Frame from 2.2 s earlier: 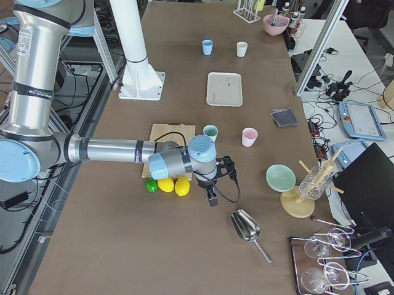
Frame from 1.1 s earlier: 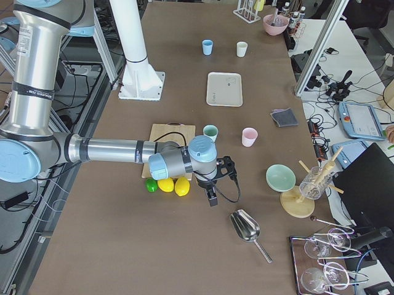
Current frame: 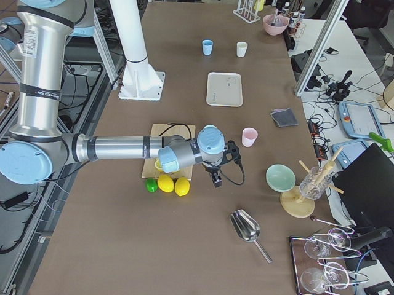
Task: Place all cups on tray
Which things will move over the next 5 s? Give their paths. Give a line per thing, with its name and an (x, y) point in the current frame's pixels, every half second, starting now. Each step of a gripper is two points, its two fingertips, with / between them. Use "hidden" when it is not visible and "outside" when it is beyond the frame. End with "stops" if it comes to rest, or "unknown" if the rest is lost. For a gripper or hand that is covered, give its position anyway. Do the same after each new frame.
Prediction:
green cup: (211, 135) (211, 135) (211, 135) (210, 133) (209, 132) (213, 124) (218, 116) (220, 106) (220, 95) stops
blue cup: (207, 47) (207, 47) (207, 47) (207, 47) (207, 47) (207, 47) (207, 47) (211, 51) (217, 57) hidden hidden
robot's left gripper: outside outside/(223, 1) (224, 7)/(224, 10) (224, 10)/(224, 14) (221, 16)/(221, 19) (214, 26)/(213, 31) (208, 36)/(206, 41) (209, 44)/(209, 44) (217, 52)/(217, 53) (218, 62)/(218, 62) (219, 66)/(219, 66)
robot's right gripper: (208, 164)/(215, 182) (217, 139)/(223, 156) (215, 128)/(220, 143) (211, 130)/(215, 143) (211, 136)/(211, 137) (216, 127)/(216, 127) (222, 117)/(222, 117) (224, 110)/(225, 110) (222, 100)/(222, 100) (215, 97)/(215, 98) (218, 96)/(218, 96)

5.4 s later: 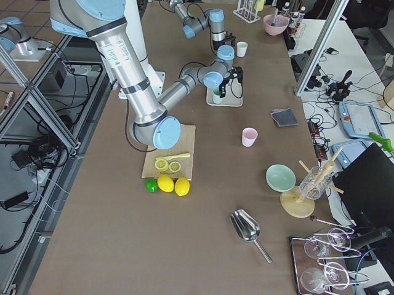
pink cup: (249, 137) (249, 137) (249, 137) (249, 137) (249, 137) (247, 116) (243, 99) (237, 94) (232, 91) stops
cream cup: (242, 49) (242, 49) (242, 49) (242, 49) (242, 49) (242, 49) (242, 51) (243, 54) (243, 57) hidden hidden
robot's left gripper: (221, 64)/(221, 68) (229, 45)/(229, 51) (238, 31)/(237, 37) (241, 27)/(240, 34) (245, 24)/(243, 31) (244, 31)/(243, 37) (240, 41)/(239, 46) (242, 48)/(242, 48) (241, 56)/(241, 57) (232, 68)/(232, 68) (232, 69)/(231, 71)
robot's right gripper: (221, 89)/(221, 96) (239, 92)/(240, 106) (250, 121)/(252, 135) (249, 134)/(250, 147) (247, 139)/(248, 146) (250, 121)/(250, 122) (243, 98)/(243, 98) (237, 92)/(237, 92) (231, 95)/(231, 95) (232, 90)/(232, 96) (236, 84)/(236, 97)

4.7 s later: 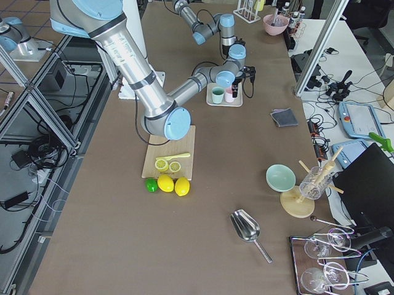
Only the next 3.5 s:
robot's left gripper: (230, 71)/(230, 71) (239, 60)/(238, 65) (246, 38)/(244, 44) (244, 15)/(240, 20) (240, 0)/(237, 6) outside/(231, 5) outside/(228, 4) outside/(226, 5)
robot's right gripper: (234, 87)/(234, 96) (239, 84)/(239, 97) (249, 93)/(249, 107) (250, 127)/(253, 143) (235, 154)/(239, 172) (227, 160)/(232, 179) (228, 161)/(232, 180) (226, 165)/(231, 185)

